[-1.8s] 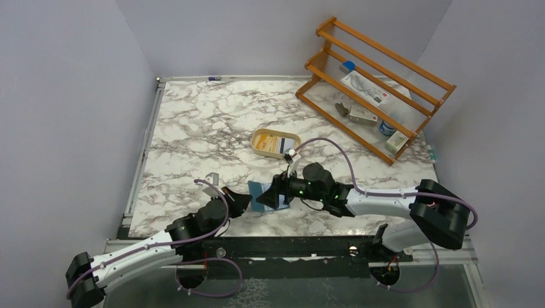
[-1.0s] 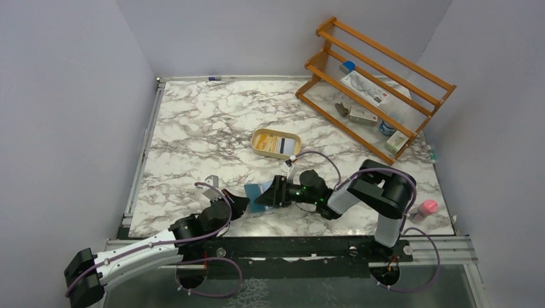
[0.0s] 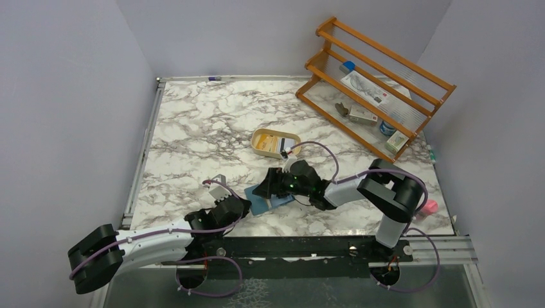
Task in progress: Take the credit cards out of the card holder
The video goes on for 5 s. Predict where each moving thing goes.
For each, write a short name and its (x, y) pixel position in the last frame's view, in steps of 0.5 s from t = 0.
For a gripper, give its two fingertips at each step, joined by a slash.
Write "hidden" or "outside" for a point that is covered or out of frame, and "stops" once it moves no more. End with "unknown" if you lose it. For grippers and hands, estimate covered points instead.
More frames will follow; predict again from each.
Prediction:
robot's right gripper: (253, 192)/(265, 190) (251, 193)/(262, 193) (254, 203)/(262, 203) (247, 199)/(255, 203) (243, 199)/(253, 203) (249, 198)/(260, 203) (253, 201)/(261, 205) (254, 201)/(262, 203) (260, 198)/(267, 200) (266, 199)/(269, 199) (275, 200)/(275, 200)

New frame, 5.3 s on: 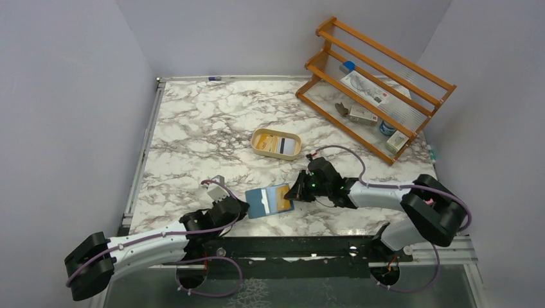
blue card holder: (269, 201) (268, 197) (268, 187) stops
orange credit card: (284, 198) (288, 167) (275, 145) (270, 139) stops
robot's left gripper: (247, 204)/(247, 204) (247, 202)/(247, 202) (246, 186)/(246, 186) (247, 182)/(253, 180) (241, 178)/(256, 173) (236, 175)/(252, 170) stops
robot's right gripper: (287, 196)/(287, 196) (290, 151)/(290, 151) (275, 139)/(275, 139) (270, 141)/(270, 141) (268, 141)/(268, 141) (266, 142)/(267, 142) (264, 142)/(270, 144) (263, 136)/(272, 137) (269, 139)/(279, 140) stops

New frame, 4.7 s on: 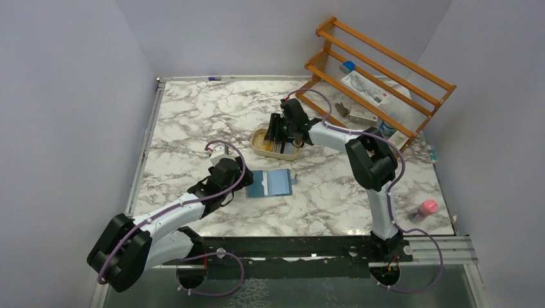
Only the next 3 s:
robot's left gripper: (235, 178)/(251, 173) (235, 178)/(251, 172) (234, 178)/(251, 172) (234, 178)/(251, 172) (234, 177)/(250, 172) (230, 173)/(251, 167) (220, 161)/(243, 155)
robot's right gripper: (265, 139)/(275, 140) (266, 139)/(276, 140) (265, 140)/(275, 141) (260, 140)/(270, 141) (261, 139)/(271, 139) (264, 125)/(285, 123) (287, 139)/(309, 136)

